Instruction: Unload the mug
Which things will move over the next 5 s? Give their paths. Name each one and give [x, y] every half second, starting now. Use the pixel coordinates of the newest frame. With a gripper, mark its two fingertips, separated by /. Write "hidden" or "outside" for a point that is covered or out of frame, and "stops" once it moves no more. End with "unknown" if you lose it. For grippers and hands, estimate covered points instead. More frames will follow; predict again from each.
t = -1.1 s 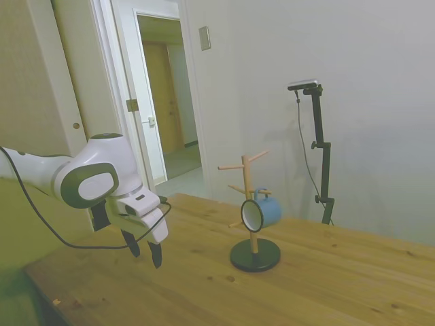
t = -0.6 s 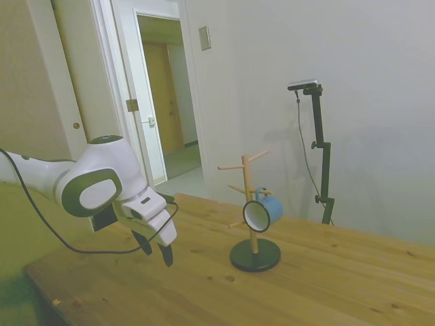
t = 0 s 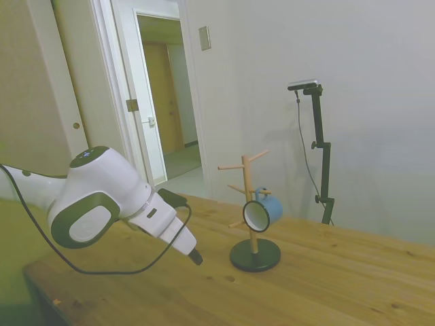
gripper: [200, 261]/[181, 248] [228, 256]/[206, 243] [255, 240]/[232, 227] [276, 228]/[252, 216] [285, 221]/[263, 209] [284, 222]/[262, 211] [292, 225]/[269, 215] [296, 225]/[277, 217] [290, 222]/[283, 219] [286, 218]/[286, 218] [290, 217]/[290, 217]

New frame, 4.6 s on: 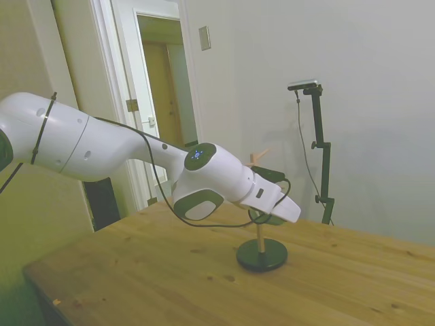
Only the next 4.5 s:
blue mug: [269, 209] hidden hidden hidden hidden [187, 239] [180, 250] [188, 260] [193, 263] [198, 264]
gripper: [286, 218]/[286, 218] [291, 217]/[291, 217] [296, 221]/[296, 221] [300, 226]/[300, 226] [262, 236]/[262, 236] [207, 250]/[207, 250] [195, 263]/[195, 263] [202, 272]/[202, 272] [205, 278]/[205, 278] [207, 278]/[207, 278]

